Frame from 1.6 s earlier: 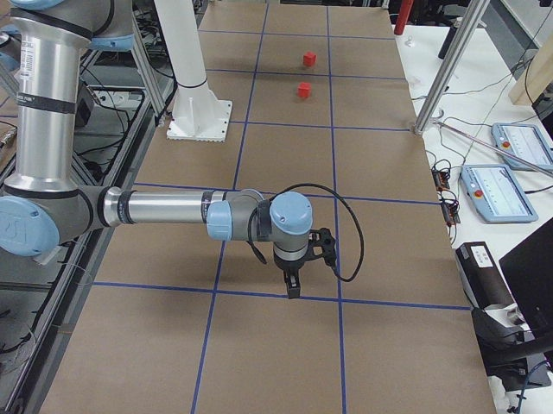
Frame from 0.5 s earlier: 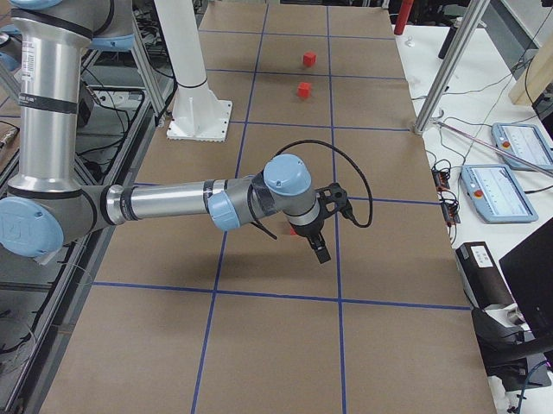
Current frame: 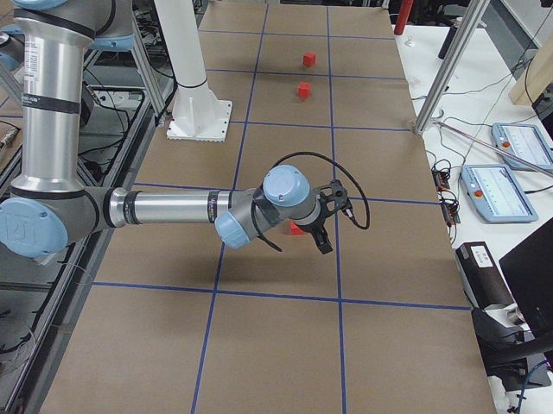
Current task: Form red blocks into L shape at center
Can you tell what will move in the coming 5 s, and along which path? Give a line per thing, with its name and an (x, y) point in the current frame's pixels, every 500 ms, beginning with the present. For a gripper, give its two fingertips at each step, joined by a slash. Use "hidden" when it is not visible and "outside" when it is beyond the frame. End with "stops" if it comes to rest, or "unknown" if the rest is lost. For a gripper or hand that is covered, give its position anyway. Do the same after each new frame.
red cube block: (297, 226) (297, 226) (297, 226) (297, 226) (297, 226) (303, 211) (306, 165) (306, 124) (298, 121) (290, 119) (288, 119)
robot's right gripper: (316, 217)/(328, 245) (312, 192)/(320, 216) (305, 206)/(309, 228) (299, 213)/(303, 234) (296, 215)/(300, 234) (300, 208)/(303, 220) (316, 149)/(318, 160) (306, 116)/(305, 124) (293, 112)/(292, 119) (290, 114)/(289, 122) (291, 112)/(289, 124)

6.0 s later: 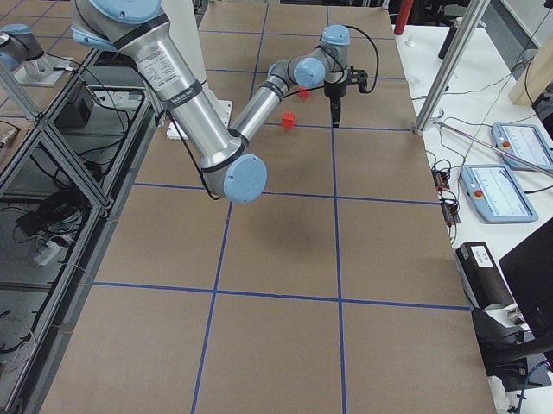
red cube block: (304, 90) (304, 90) (304, 90) (304, 90) (304, 90) (303, 90) (308, 97) (314, 106) (310, 115) (307, 119) (303, 120)
robot's left gripper: outside/(315, 1) (321, 28)/(315, 32) (317, 60)/(311, 67) (312, 83)/(308, 92) (307, 86)/(304, 96) (305, 90)/(303, 95) (306, 91)/(305, 97) (315, 105)/(314, 111) (314, 113)/(314, 120) (307, 119)/(306, 126) (304, 118)/(303, 126)
robot's right gripper: (334, 112)/(335, 128) (346, 170)/(355, 191) (327, 219)/(336, 243) (326, 224)/(334, 249) stops

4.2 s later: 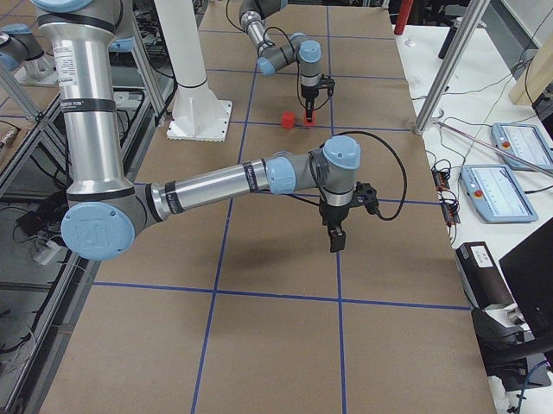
red cube block: (308, 119) (305, 120) (302, 121) (300, 121) (298, 121) stops
robot's left gripper: (311, 117)/(310, 123) (305, 119)/(305, 126) (304, 118)/(303, 126) (301, 119)/(300, 127) (299, 120)/(297, 127) (297, 118)/(296, 126) (296, 119)/(295, 126) (295, 119)/(294, 126) (295, 119)/(293, 126) (295, 116)/(293, 127) (292, 104)/(289, 116)

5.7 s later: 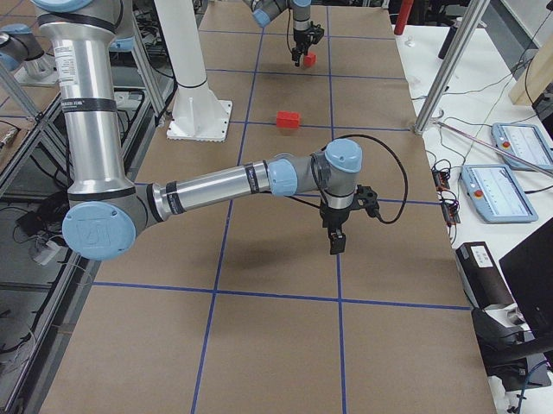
red cube block: (309, 59) (309, 59) (309, 59) (311, 59) (314, 60) (317, 60) (318, 63) (318, 69) (317, 75) (310, 89) (303, 104)
robot's left gripper: (305, 59)/(297, 69) (313, 48)/(303, 56) (315, 53)/(306, 61) (314, 54)/(305, 62) (307, 60)/(302, 64) (313, 60)/(307, 63) (324, 61)/(317, 64) (326, 63)/(318, 66) (321, 74)/(311, 76) (312, 89)/(301, 90) (308, 103)/(297, 104)

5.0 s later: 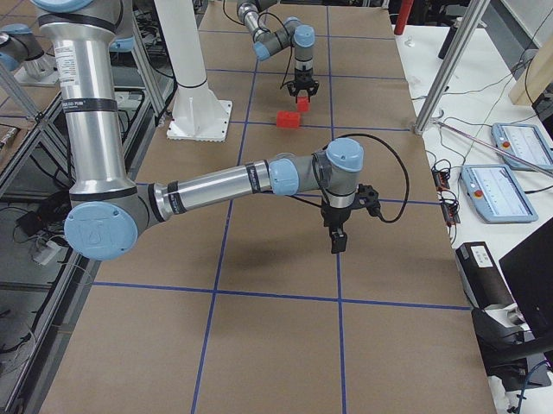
red cube block: (302, 104) (298, 108) (296, 110) stops
robot's left gripper: (308, 104)/(297, 104) (304, 108)/(293, 108) (301, 110)/(291, 110) (300, 110)/(290, 110) (299, 112)/(288, 111) (298, 112)/(287, 112) (298, 113)/(287, 112) (298, 113)/(287, 112) (306, 106)/(287, 106) (322, 86)/(304, 89) (324, 54)/(314, 62)

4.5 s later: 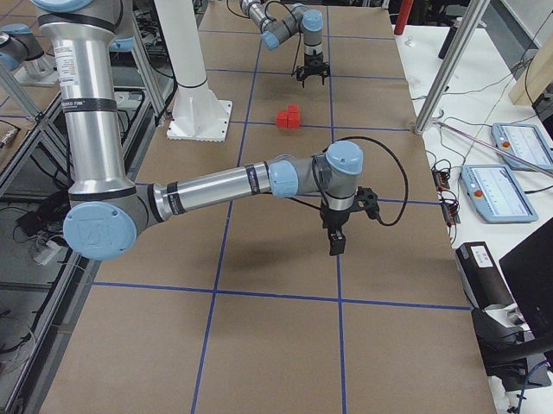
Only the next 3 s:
robot's left gripper: (321, 87)/(303, 90) (324, 56)/(314, 63) (321, 5)/(320, 14) outside/(315, 0) outside/(310, 4) stops
robot's right gripper: (326, 229)/(333, 254) (325, 231)/(332, 256) (324, 237)/(331, 262) (329, 246)/(334, 274) (312, 264)/(315, 294) (305, 272)/(306, 302) (299, 277)/(300, 307)

